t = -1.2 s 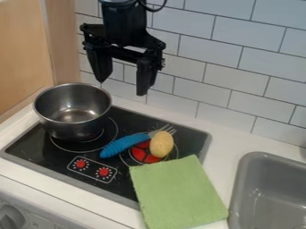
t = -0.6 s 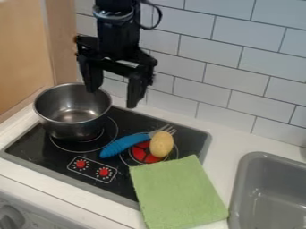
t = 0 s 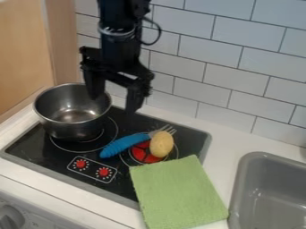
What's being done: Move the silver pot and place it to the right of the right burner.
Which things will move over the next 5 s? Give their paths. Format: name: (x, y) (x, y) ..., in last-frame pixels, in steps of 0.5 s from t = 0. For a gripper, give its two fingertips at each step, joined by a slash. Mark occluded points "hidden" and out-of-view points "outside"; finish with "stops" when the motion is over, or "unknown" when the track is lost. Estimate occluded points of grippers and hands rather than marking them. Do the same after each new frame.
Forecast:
silver pot: (73, 111) (73, 111) (73, 111) (74, 110) (75, 109) (87, 105) (108, 98) (135, 91) (177, 100) (202, 117) (212, 125)
black robot gripper: (94, 99)/(130, 116) (81, 101)/(116, 118) (87, 113)/(119, 128) (92, 115)/(114, 125) (97, 116)/(110, 122) (113, 114)/(120, 118) (135, 108)/(142, 113) (163, 103)/(170, 108) (204, 114)/(211, 120) (226, 133)/(233, 139) (233, 144)/(241, 151)

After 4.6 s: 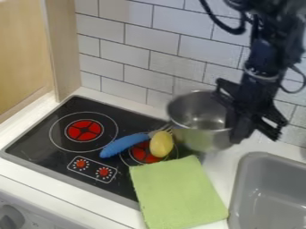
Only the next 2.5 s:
silver pot: (205, 121) (214, 126) (223, 131) (227, 132) stops
black robot gripper: (229, 138)/(235, 143) (234, 145)/(242, 153) (238, 152)/(250, 163) (238, 138)/(255, 152) (233, 108)/(258, 128) (228, 79)/(262, 104)

